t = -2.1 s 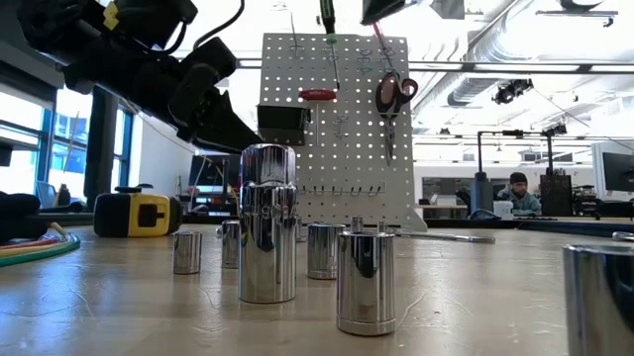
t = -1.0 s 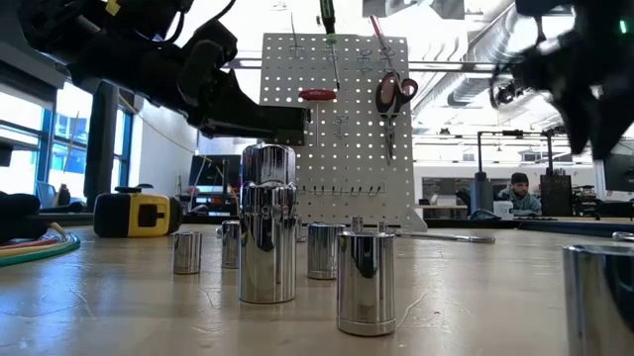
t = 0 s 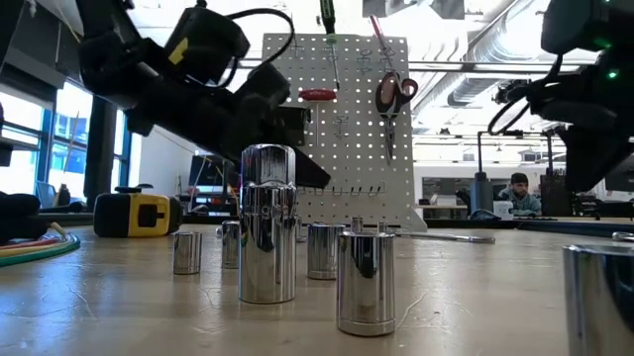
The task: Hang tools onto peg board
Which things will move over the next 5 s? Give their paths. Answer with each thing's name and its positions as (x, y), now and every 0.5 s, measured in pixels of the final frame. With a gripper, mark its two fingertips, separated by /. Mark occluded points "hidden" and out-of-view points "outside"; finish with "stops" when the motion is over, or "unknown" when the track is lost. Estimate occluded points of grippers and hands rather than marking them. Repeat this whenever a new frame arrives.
robot's left gripper: (325, 184)/(327, 181) (334, 189)/(336, 189) (336, 184)/(338, 186) (337, 181)/(339, 183) (338, 179)/(341, 180) (343, 166)/(347, 165) (350, 158)/(354, 155) (352, 156)/(357, 153) stops
robot's right gripper: (573, 189)/(584, 189) (566, 184)/(582, 189) (592, 201)/(612, 204) outside outside outside (616, 234)/(629, 244) (631, 189)/(631, 189) outside (632, 188)/(620, 186) outside

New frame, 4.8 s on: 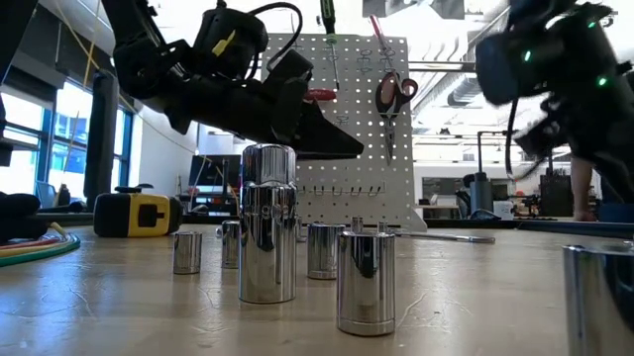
silver combination wrench: hidden hidden (628, 244) (619, 244) (619, 244) (619, 244) (614, 244) (606, 244) (599, 243) stops
slim silver wrench: (441, 236) (441, 236) (441, 236) (441, 236) (441, 236) (441, 236) (435, 236) (426, 236) (419, 236) stops
robot's left gripper: (356, 154)/(361, 150) (355, 157)/(360, 153) (353, 163)/(358, 160) (353, 163)/(357, 160) (350, 172)/(354, 170) (349, 173)/(353, 171) (349, 173)/(353, 170) (350, 173)/(353, 170) (349, 175)/(353, 172) (348, 178)/(351, 176) (346, 182)/(349, 180)
robot's right gripper: outside outside/(630, 226) (632, 246)/(608, 242) (514, 221)/(501, 221) (589, 209)/(569, 208) outside (585, 246)/(568, 243) (515, 243)/(504, 243) (487, 222)/(480, 222) (562, 221)/(551, 219) (559, 225)/(546, 224)

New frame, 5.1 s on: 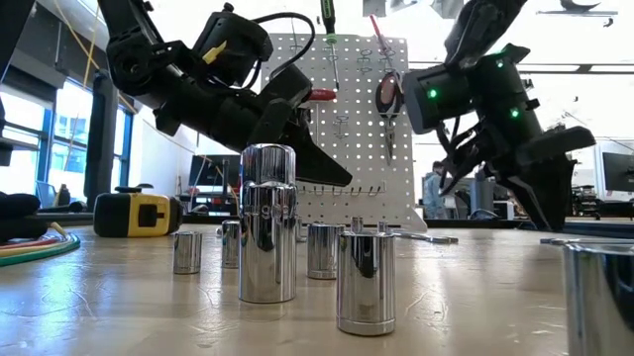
silver combination wrench: (599, 243) (599, 243) (599, 243) (599, 243) (588, 243) (451, 238) (428, 240) stops
slim silver wrench: (419, 236) (419, 236) (419, 236) (419, 236) (419, 236) (386, 234) (369, 234) stops
small chrome socket: (382, 230) (382, 230) (382, 230) (382, 230) (382, 230) (363, 230) (356, 230) stops
robot's left gripper: (346, 182)/(349, 180) (345, 184)/(347, 183) (344, 186)/(346, 186) (344, 186)/(346, 185) (345, 184)/(347, 183) (345, 184)/(347, 183) (345, 184)/(347, 183) (345, 169)/(349, 170) stops
robot's right gripper: (561, 228)/(549, 227) (580, 223)/(566, 222) (586, 237)/(572, 235) (590, 252)/(581, 250) (572, 246)/(569, 246) (421, 232)/(420, 233) (417, 223)/(416, 225) (424, 146)/(422, 148) (476, 107)/(474, 109) (518, 170)/(516, 171) (527, 196)/(524, 197)

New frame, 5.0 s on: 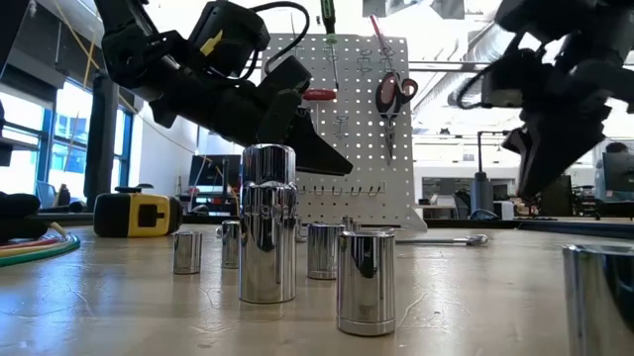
silver combination wrench: (428, 240) (428, 240) (428, 240) (428, 240) (424, 239) (416, 236) (412, 234) (412, 234) (412, 236) (394, 223) (363, 199)
robot's left gripper: (344, 171)/(349, 169) (328, 200)/(324, 210) (328, 199)/(325, 209) (336, 189)/(334, 198) (336, 189)/(334, 198) (336, 189)/(334, 198) (340, 185)/(341, 189) (372, 213)/(372, 215) (377, 256)/(376, 259) (373, 251)/(373, 252) (336, 196)/(336, 197)
robot's right gripper: (527, 196)/(524, 197) (499, 176)/(496, 177) (485, 218)/(482, 218) (474, 228)/(472, 227) (473, 230)/(471, 229) (475, 253)/(473, 252) (472, 253)/(471, 252) (469, 251)/(467, 250) (470, 252)/(468, 251) (468, 242)/(467, 241) (461, 152)/(460, 152)

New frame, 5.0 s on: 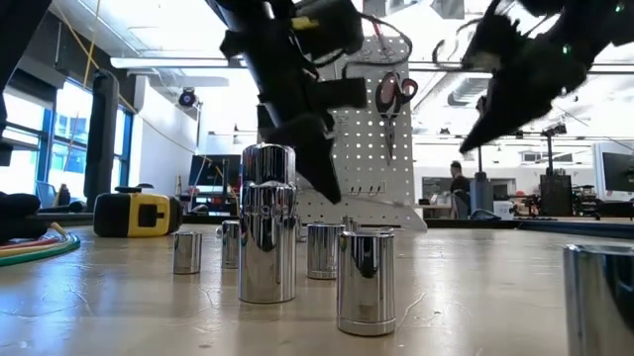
silver combination wrench: (363, 199) (333, 134) (303, 69) (278, 22) (276, 13) (295, 23) (296, 25) (285, 18) (275, 16) (271, 21) (268, 27)
robot's left gripper: (336, 196)/(336, 197) (325, 126)/(327, 127) (297, 50)/(299, 51) (271, 30)/(273, 31) (270, 18)/(272, 19) (288, 31)/(291, 33) (291, 33)/(294, 34) (281, 27)/(283, 29) (262, 19)/(264, 20) (261, 28)/(263, 30) (262, 32)/(264, 34)
robot's right gripper: (461, 152)/(460, 152) (460, 110)/(459, 112) (455, 106)/(454, 107) (456, 107)/(455, 108) (456, 107)/(455, 109) (454, 111)/(454, 112) (454, 112)/(454, 113) (460, 149)/(460, 149) (462, 159)/(462, 160) stops

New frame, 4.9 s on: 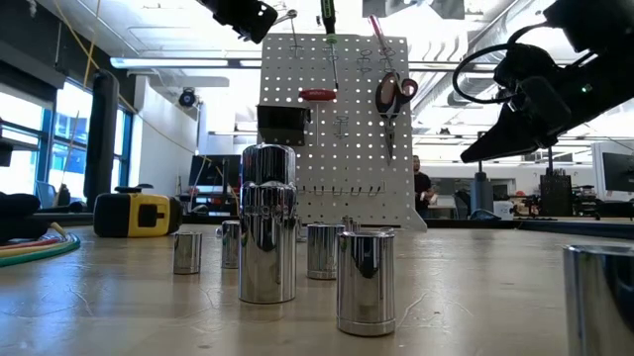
silver combination wrench: (267, 26) (268, 33) (270, 41) (278, 50) (276, 55) (300, 60) (295, 62) (298, 62) (299, 61) (289, 61) (289, 62)
robot's left gripper: (261, 31)/(264, 33) (262, 39)/(264, 40) (264, 47)/(267, 49) (273, 53)/(275, 55) (265, 64)/(271, 69) (265, 66)/(277, 77) (272, 81)/(282, 91) (268, 108)/(266, 111) (223, 188)/(215, 193) (222, 216)/(219, 217) (231, 240)/(231, 240)
robot's right gripper: (461, 157)/(461, 158) (459, 158)/(460, 159) (459, 157)/(459, 158) (458, 156)/(458, 157) (454, 151)/(455, 152) (454, 150)/(455, 151) (454, 148)/(455, 152) (430, 148)/(428, 154) (370, 162)/(369, 167) (297, 184)/(299, 187) (292, 191)/(296, 194)

